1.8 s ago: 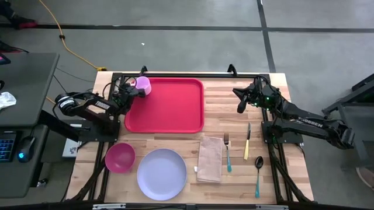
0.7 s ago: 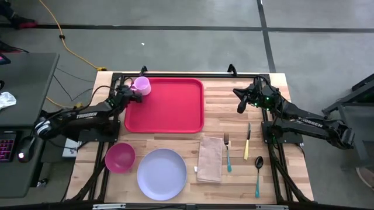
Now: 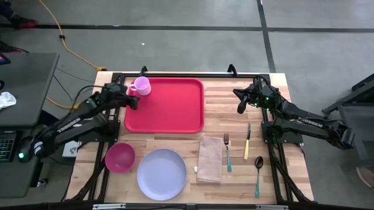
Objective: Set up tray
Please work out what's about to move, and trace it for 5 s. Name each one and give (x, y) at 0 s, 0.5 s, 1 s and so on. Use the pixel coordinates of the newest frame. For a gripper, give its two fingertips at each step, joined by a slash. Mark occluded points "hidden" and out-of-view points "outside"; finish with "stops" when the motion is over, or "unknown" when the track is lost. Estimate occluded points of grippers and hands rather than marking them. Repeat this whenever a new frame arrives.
robot's left gripper: (136, 97)/(140, 98) (133, 99)/(136, 101) (126, 105)/(128, 107) (118, 103)/(120, 105) (123, 90)/(125, 92) (131, 92)/(134, 94) (137, 95)/(139, 97) (141, 100)/(143, 103) (142, 107)/(144, 110) (138, 110)/(140, 113) (137, 114)/(138, 118)
robot's right gripper: (232, 91)/(232, 90) (231, 92)/(232, 91) (230, 94)/(230, 94) (230, 93)/(230, 93) (230, 92)/(230, 91) (230, 91)/(230, 91) (229, 91)/(230, 91) (228, 92)/(229, 92) (217, 99)/(217, 98) (200, 116)/(200, 115) (187, 134)/(187, 134)

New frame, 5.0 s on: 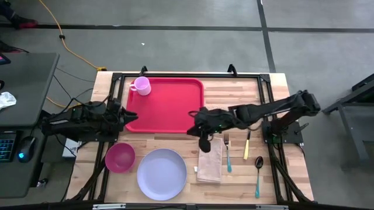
robot's left gripper: (137, 114)/(138, 118) (137, 120)/(137, 123) (137, 124)/(136, 128) stops
robot's right gripper: (187, 134)/(187, 134) (183, 145)/(183, 145) (183, 152)/(183, 151) (178, 157)/(178, 156) (179, 160)/(179, 159) (177, 160)/(177, 159) (175, 160)/(175, 158) (171, 160)/(171, 156) (170, 161)/(170, 157) (176, 158)/(177, 154) (177, 158)/(178, 155)

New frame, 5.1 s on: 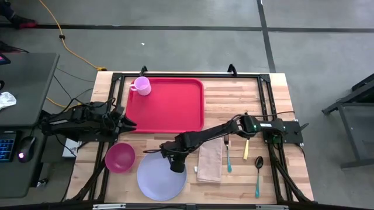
lavender plate: (162, 174) (163, 174) (168, 180) (169, 181) (170, 175) (172, 166) (174, 158) (172, 143) (169, 126) (166, 108) (163, 102)
robot's right gripper: (177, 159)/(178, 156) (178, 158)/(179, 155) (178, 158)/(178, 157) (178, 157)/(178, 157) (177, 152)/(177, 152) (179, 143)/(179, 143) (183, 135)/(183, 135) (182, 123)/(182, 123) (181, 105)/(181, 105) (181, 91)/(181, 91) (178, 83)/(178, 83)

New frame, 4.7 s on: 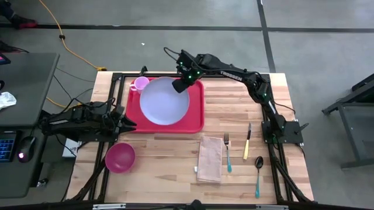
lavender plate: (165, 101) (162, 102) (160, 104) (161, 107) stops
robot's right gripper: (180, 87)/(180, 87) (177, 84)/(177, 84) (175, 91)/(175, 91) (174, 94)/(174, 94) (175, 96)/(175, 96) (175, 94)/(175, 94) (175, 92)/(175, 92) (174, 93)/(176, 92) (174, 94)/(176, 93) (175, 93)/(178, 91) (180, 85)/(183, 83)

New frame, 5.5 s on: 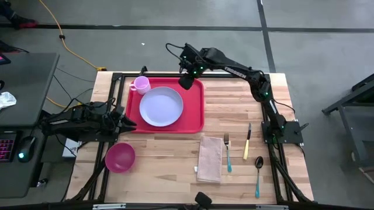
robot's right gripper: (185, 80)/(187, 77) (194, 70)/(197, 66) (204, 74)/(206, 70) (211, 74)/(214, 69) (225, 64)/(228, 60) (239, 61)/(242, 57) (254, 66)/(257, 62) (252, 79)/(254, 75) (245, 91)/(247, 88) (238, 96)/(240, 93) (236, 100)/(238, 98)

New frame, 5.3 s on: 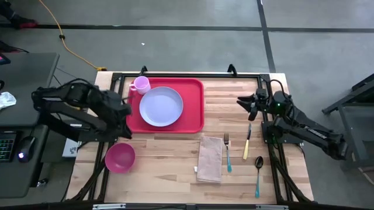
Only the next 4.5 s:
robot's left gripper: (132, 134)/(132, 139) (126, 151)/(128, 155) (130, 157)/(133, 162) (134, 163)/(138, 168) (132, 165)/(137, 169) (131, 166)/(137, 169) (130, 167)/(136, 170) (130, 166)/(135, 169) (132, 167)/(132, 167) (131, 170)/(131, 170)
robot's right gripper: (236, 101)/(237, 99) (234, 103)/(235, 100) (233, 106)/(234, 103) (232, 110)/(232, 107) (232, 111)/(232, 108) (232, 113)/(232, 110) stops

